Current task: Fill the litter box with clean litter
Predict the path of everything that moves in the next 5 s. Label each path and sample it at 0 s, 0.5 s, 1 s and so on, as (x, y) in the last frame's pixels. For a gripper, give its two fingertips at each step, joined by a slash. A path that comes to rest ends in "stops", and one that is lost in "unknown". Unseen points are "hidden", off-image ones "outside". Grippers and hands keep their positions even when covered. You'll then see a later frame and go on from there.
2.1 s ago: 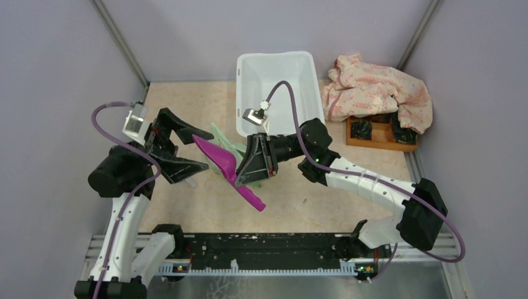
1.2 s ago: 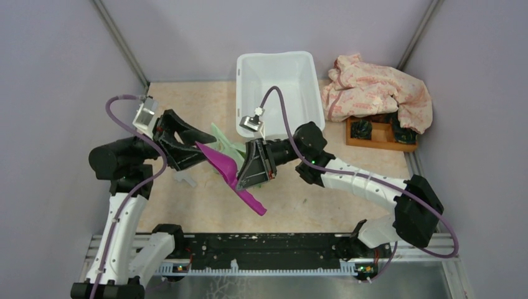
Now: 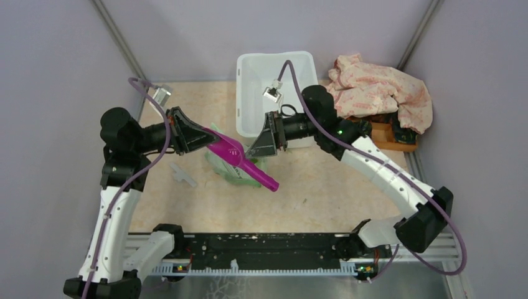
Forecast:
magenta plastic scoop: (238, 159) (238, 133) (238, 135) (240, 142) (242, 147) (243, 148) (244, 149) (244, 151) (244, 152) (245, 151) (247, 149)
robot's left gripper: (220, 135)/(220, 135) (219, 120)/(219, 120) (215, 127)/(215, 127) (220, 138)/(220, 138) (223, 143)/(223, 143) (224, 144)/(224, 144) (225, 145)/(225, 145) (225, 149)/(225, 149) (226, 150)/(226, 150) (225, 149)/(226, 148) (224, 144)/(225, 140)
robot's right gripper: (245, 156)/(250, 151) (287, 156)/(308, 135) (285, 167)/(299, 143) (269, 171)/(277, 148) (262, 164)/(267, 149) (261, 162)/(265, 150) (260, 160)/(262, 153) (258, 162)/(261, 154) (259, 160)/(261, 153) (260, 158)/(262, 151) (262, 154)/(265, 148)

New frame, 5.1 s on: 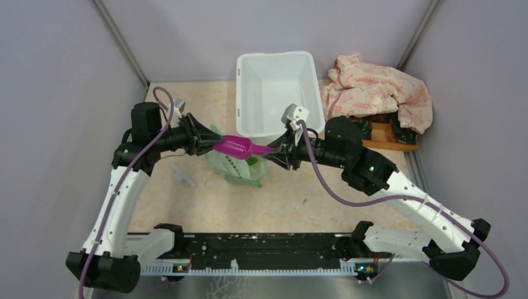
magenta plastic scoop: (248, 149) (246, 150) (244, 153) (252, 152) (270, 150) (279, 161) (269, 158) (260, 154) (256, 156) (253, 160) (251, 161)
robot's left gripper: (223, 142)/(225, 137) (222, 137)/(222, 137) (224, 141)/(224, 141) (220, 131)/(224, 124) (204, 113)/(212, 105) (198, 117)/(207, 110) (194, 123)/(203, 115) (193, 129)/(203, 122) (190, 130)/(201, 124) (188, 135)/(199, 129) (189, 141)/(200, 135)
robot's right gripper: (262, 154)/(265, 148) (262, 157)/(265, 151) (262, 161)/(265, 156) (262, 159)/(265, 153) (283, 154)/(288, 149) (292, 164)/(297, 159) (280, 166)/(284, 161) (262, 156)/(266, 151) (261, 153)/(265, 148) (253, 165)/(257, 160) (252, 163)/(255, 158)

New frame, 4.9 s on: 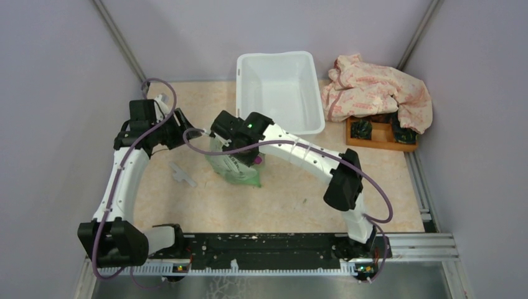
magenta plastic scoop: (250, 159) (249, 162) (249, 160) (257, 158) (265, 160) (266, 158) (264, 155) (262, 157) (258, 159) (254, 159) (250, 159)
robot's right gripper: (250, 161)/(253, 156) (254, 166)/(257, 162) (248, 165)/(251, 160) (261, 167)/(264, 162) (278, 170)/(283, 165) (275, 168)/(280, 163) (278, 163)/(282, 158) (267, 152)/(271, 147) (258, 153)/(262, 148) (255, 158)/(258, 153) (249, 159)/(252, 154)

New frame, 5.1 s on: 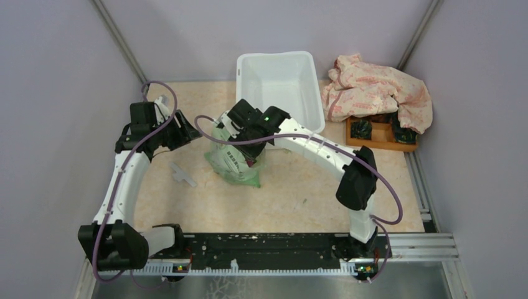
magenta plastic scoop: (249, 159) hidden hidden (258, 164) (267, 164) (277, 162) (280, 162) (281, 162) (280, 162) (277, 154) (275, 131)
portion of green litter pellets: hidden hidden hidden (248, 153) (252, 153) (261, 150) (264, 151) (264, 153) (262, 153) (259, 145) (260, 123)
robot's left gripper: (190, 140)/(201, 134) (190, 141)/(201, 134) (189, 141)/(201, 135) (189, 141)/(200, 135) (189, 141)/(200, 135) (188, 137)/(199, 130) (188, 136)/(199, 129) (188, 135)/(199, 129) (188, 135)/(199, 128) (187, 136)/(200, 128) (186, 125)/(203, 115)
robot's right gripper: (248, 158)/(251, 154) (246, 163)/(249, 158) (248, 169)/(252, 164) (262, 167)/(266, 163) (275, 171)/(280, 167) (285, 169)/(290, 165) (289, 167)/(294, 162) (289, 169)/(294, 165) (288, 172)/(293, 168) (287, 165)/(292, 160) (280, 145)/(286, 140)

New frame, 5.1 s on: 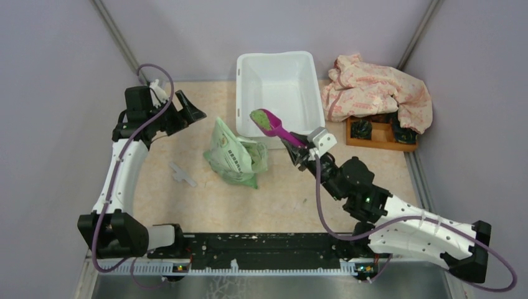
magenta plastic scoop: (275, 126) (284, 91) (280, 97) (287, 116) (282, 130) (272, 143) (262, 154) hidden hidden hidden hidden
portion of green litter pellets: (261, 119) (273, 86) (262, 101) stops
robot's left gripper: (188, 124)/(204, 115) (195, 122)/(210, 118) (195, 123)/(210, 121) (195, 124)/(210, 122) (192, 125)/(208, 119) (192, 130)/(208, 122) (188, 135)/(205, 127) (187, 138)/(204, 130) stops
robot's right gripper: (284, 136)/(290, 132) (289, 92)/(295, 89) (278, 89)/(283, 86) (289, 110)/(295, 107) (298, 140)/(303, 135) (284, 145)/(288, 140) (261, 145)/(265, 141) (250, 148)/(253, 144) (247, 162)/(251, 157) (243, 162)/(247, 158) (250, 167)/(254, 163)

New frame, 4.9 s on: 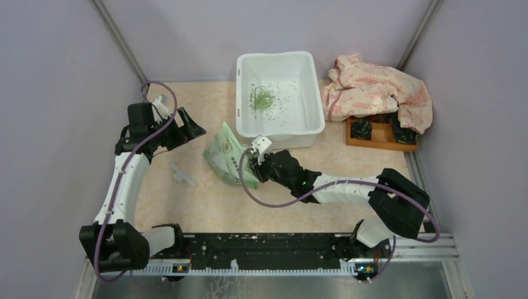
magenta plastic scoop: hidden (257, 165) (265, 163) (274, 164) (280, 164) (279, 169) (282, 171) (282, 170) (281, 167) (283, 149) (285, 128)
portion of green litter pellets: hidden hidden (250, 153) (256, 154) (261, 154) (260, 159) (263, 161) (263, 160) (260, 156) (265, 139) (271, 120)
robot's left gripper: (188, 140)/(204, 131) (188, 139)/(205, 131) (190, 139)/(206, 130) (189, 135)/(205, 126) (188, 130)/(204, 121) stops
robot's right gripper: (248, 166)/(252, 162) (257, 166)/(261, 162) (275, 166)/(279, 161) (284, 170)/(289, 165) (291, 172)/(295, 168) (291, 178)/(295, 174) (295, 179)/(299, 175) (294, 180)/(298, 176) (294, 175)/(298, 170) (293, 164)/(298, 159) (289, 145)/(295, 140)

